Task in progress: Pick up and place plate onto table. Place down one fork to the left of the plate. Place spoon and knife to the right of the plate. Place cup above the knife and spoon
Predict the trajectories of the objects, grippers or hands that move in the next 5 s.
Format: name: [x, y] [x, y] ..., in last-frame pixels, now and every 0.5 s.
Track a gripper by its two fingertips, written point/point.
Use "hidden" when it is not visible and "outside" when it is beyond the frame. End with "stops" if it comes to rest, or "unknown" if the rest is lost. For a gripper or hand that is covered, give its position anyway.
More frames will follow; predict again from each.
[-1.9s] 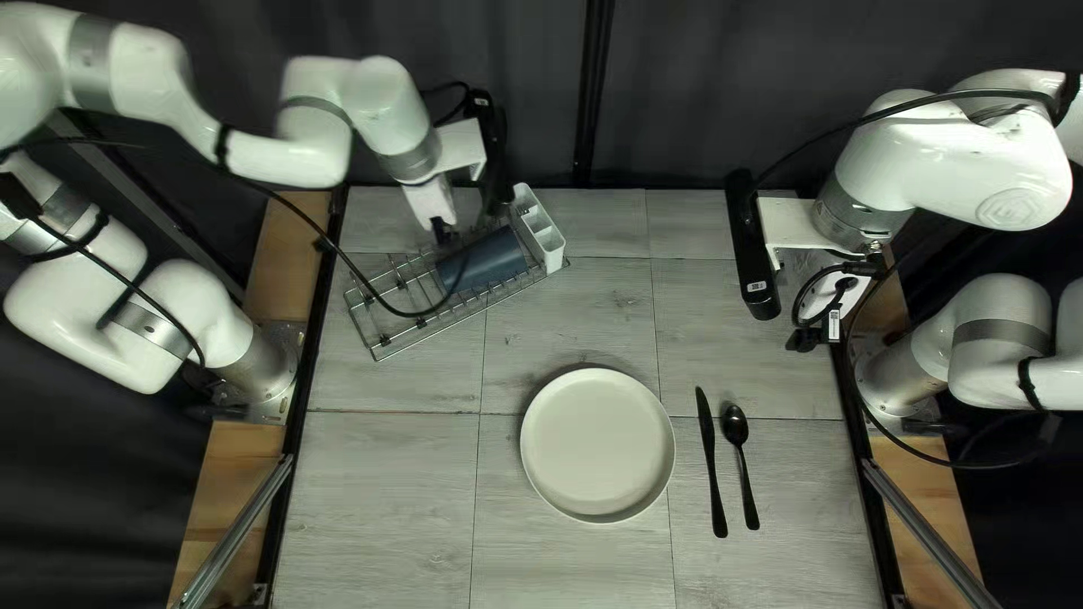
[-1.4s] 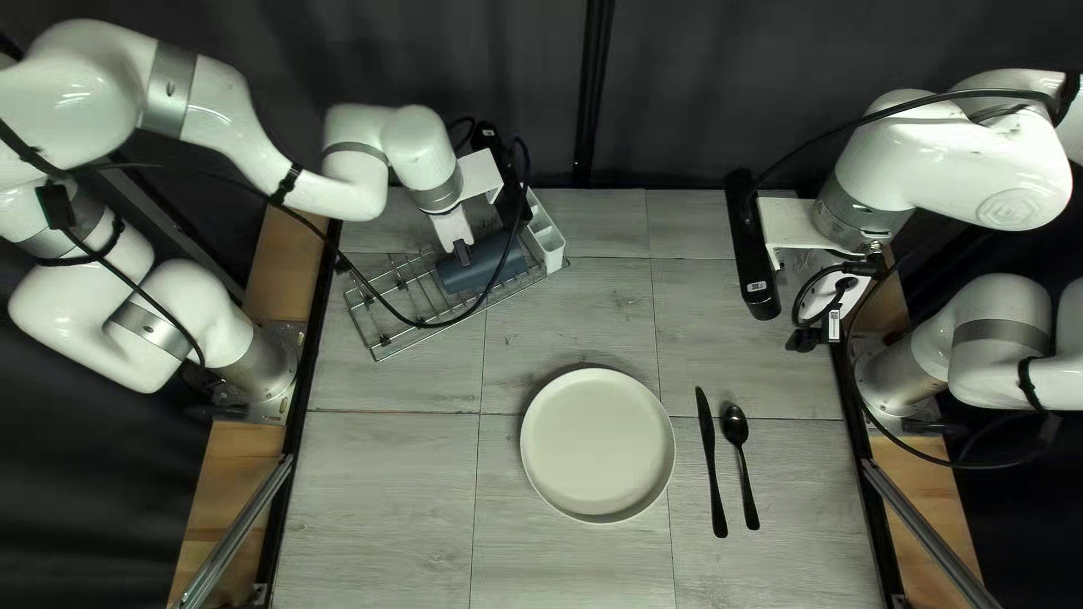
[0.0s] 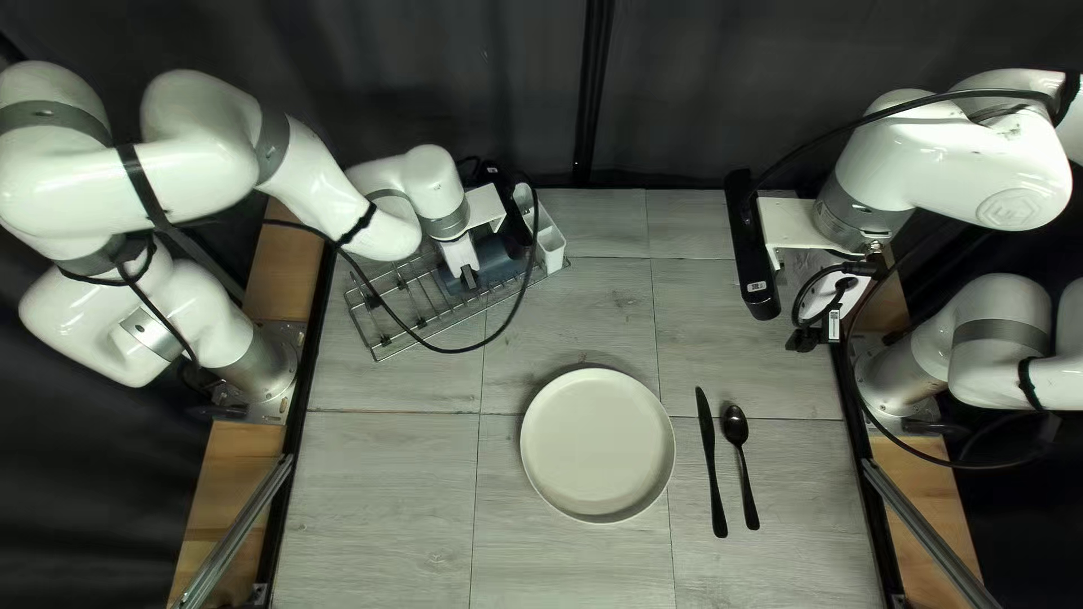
dark blue cup: [481, 266] [475, 251] [498, 300] [520, 350] [543, 399] [540, 398] [554, 421] [579, 453] [589, 455] [590, 436] [589, 414]
robot's left gripper: [467, 270]/[467, 270] [465, 263]/[465, 263] [480, 283]/[480, 283] [510, 376]/[510, 376] [518, 403]/[518, 403] [515, 404]/[515, 404] [537, 426]/[537, 426] [567, 453]/[567, 453] [565, 432]/[564, 489] [535, 386]/[533, 446] [462, 312]/[458, 373]

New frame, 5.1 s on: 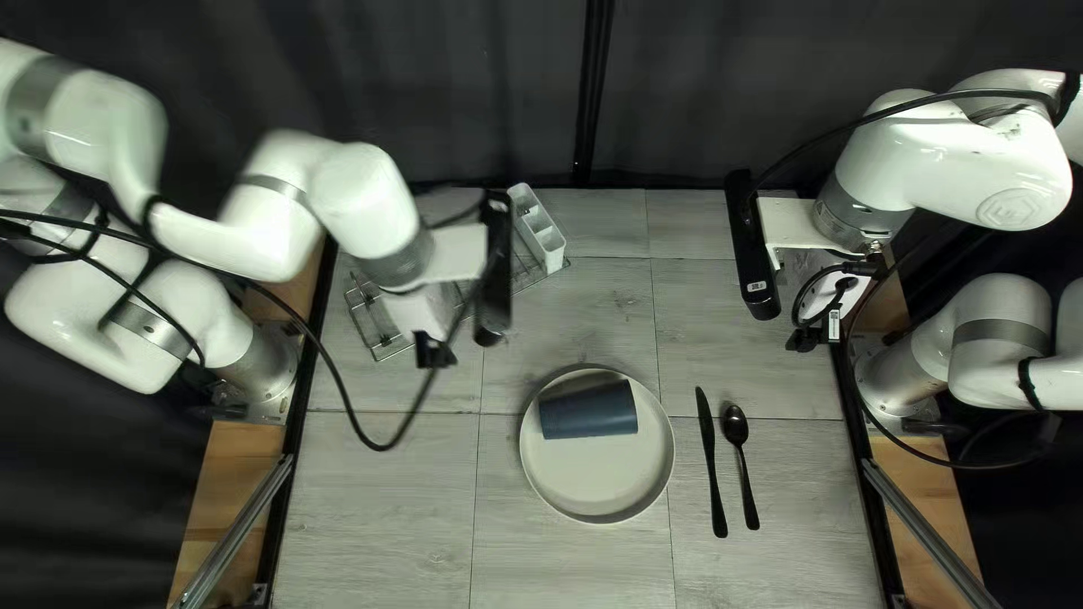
robot's left gripper: [451, 300]/[447, 363] [437, 290]/[431, 355] [437, 290]/[431, 355] [437, 290]/[431, 355] [437, 290]/[431, 355] [437, 290]/[431, 355] [437, 290]/[431, 355] [436, 289]/[430, 354] [359, 185]/[357, 261] [353, 177]/[352, 254] [353, 177]/[352, 254]
robot's right gripper: [799, 342]/[785, 281] [799, 342]/[785, 281] [799, 342]/[785, 281] [799, 342]/[785, 281] [799, 342]/[785, 281] [799, 342]/[785, 281] [790, 345]/[777, 284] [635, 389]/[637, 335] [597, 397]/[602, 343] [597, 406]/[604, 354] [616, 393]/[631, 342]

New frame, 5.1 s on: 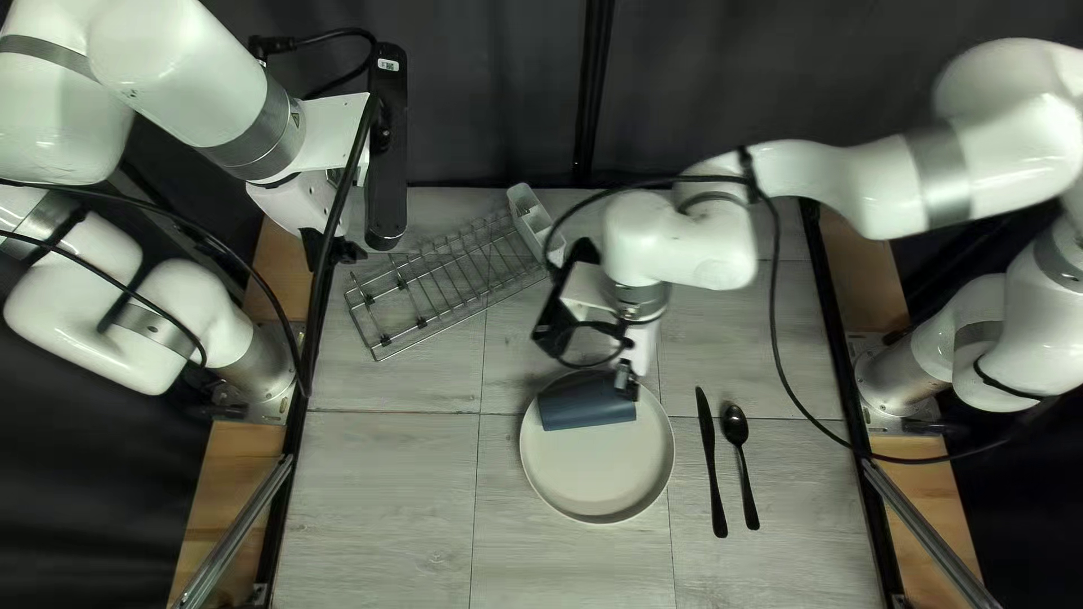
dark blue cup: [587, 401] [587, 401] [587, 401] [587, 401] [587, 401] [581, 408] [582, 410] [586, 410] [597, 395] [610, 374] [625, 356]
robot's right gripper: [627, 393]/[643, 342] [669, 426]/[691, 377] [663, 433]/[678, 388] [649, 438]/[663, 395] [622, 449]/[635, 405] [617, 436]/[617, 436] [613, 439]/[613, 439] [627, 434]/[627, 434] [626, 425]/[626, 425] [605, 423]/[605, 423] [633, 367]/[633, 367]

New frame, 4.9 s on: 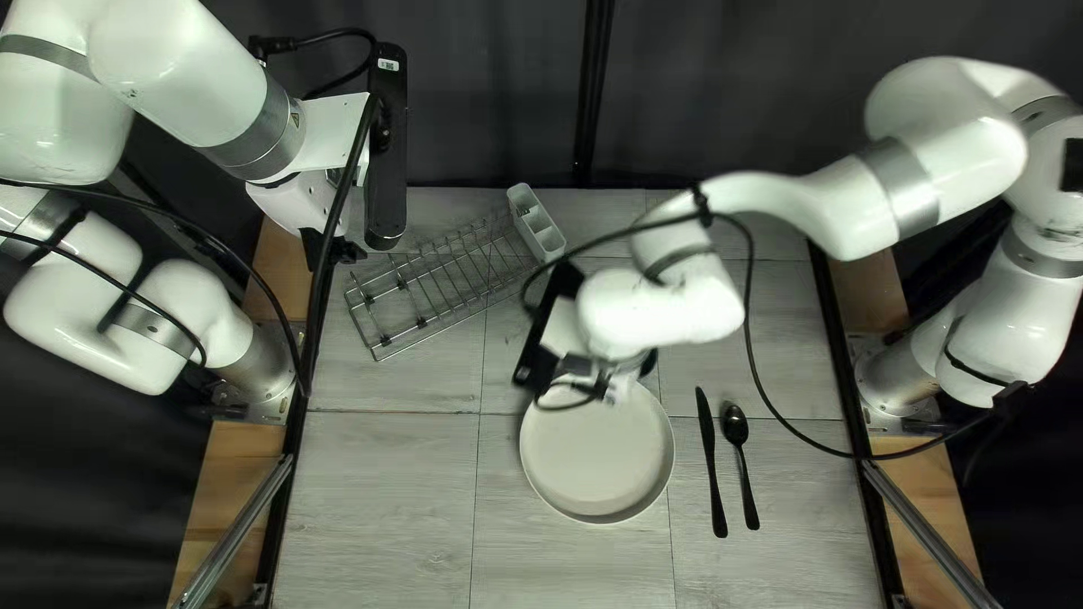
dark blue cup: [621, 357] [647, 348] [672, 339] [698, 330] stops
robot's left gripper: [353, 177]/[352, 254] [353, 177]/[352, 254] [353, 177]/[352, 254] [353, 177]/[352, 254] [353, 177]/[352, 254] [353, 177]/[352, 254] [350, 171]/[351, 249] [457, 142]/[468, 209] [487, 152]/[498, 212] [503, 173]/[517, 210] [504, 179]/[520, 226]
robot's right gripper: [618, 380]/[618, 380] [692, 343]/[692, 343] [713, 343]/[713, 343] [699, 352]/[703, 342] [691, 353]/[717, 301] [744, 370]/[774, 310] stops

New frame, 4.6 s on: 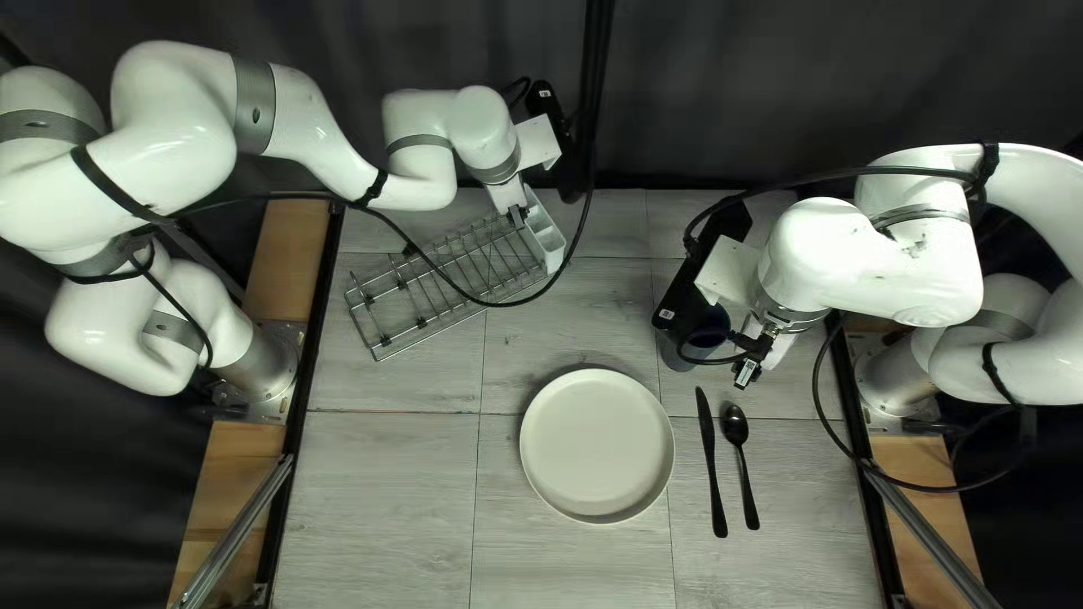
black fork: [525, 244] [525, 244] [525, 244] [516, 232] [498, 223] [486, 242] [492, 296] [505, 345] [492, 408] [507, 358] [500, 316]
robot's left gripper: [502, 178]/[515, 212] [507, 182]/[522, 229] [521, 212]/[521, 212] [509, 207]/[509, 207] [489, 201]/[489, 201] [454, 231]/[454, 231] [456, 272]/[456, 272] [470, 310]/[470, 310] [472, 376]/[472, 376] [472, 346]/[472, 346] [468, 293]/[468, 293]

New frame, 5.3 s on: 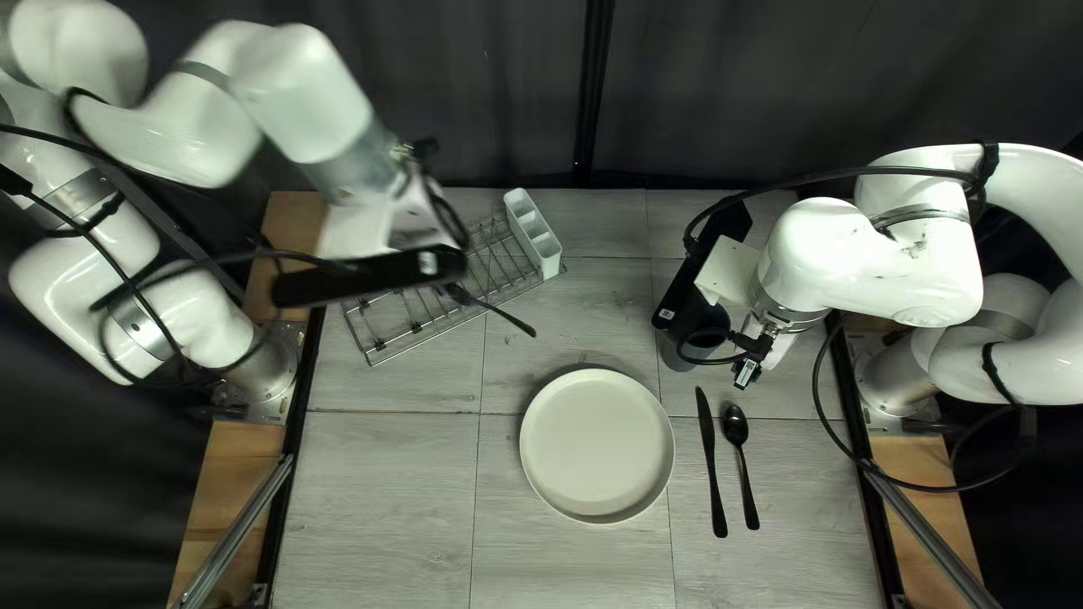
black fork: [487, 306] [467, 303] [467, 303] [467, 303] [467, 303] [467, 303] [467, 303] [467, 303] [468, 306] [538, 317] [601, 326]
robot's left gripper: [442, 283]/[442, 283] [415, 278]/[415, 278] [415, 278]/[415, 278] [415, 278]/[415, 278] [415, 278]/[415, 278] [415, 278]/[415, 278] [415, 278]/[415, 278] [415, 278]/[415, 278] [445, 265]/[374, 279] stops
robot's right gripper: [745, 370]/[775, 310] [745, 370]/[775, 310] [750, 371]/[776, 309] [694, 371]/[701, 299] [603, 361]/[600, 290] [543, 355]/[539, 286] [518, 344]/[519, 279] [498, 319]/[498, 319] [499, 319]/[499, 319] [537, 325]/[537, 325] [668, 353]/[668, 353]

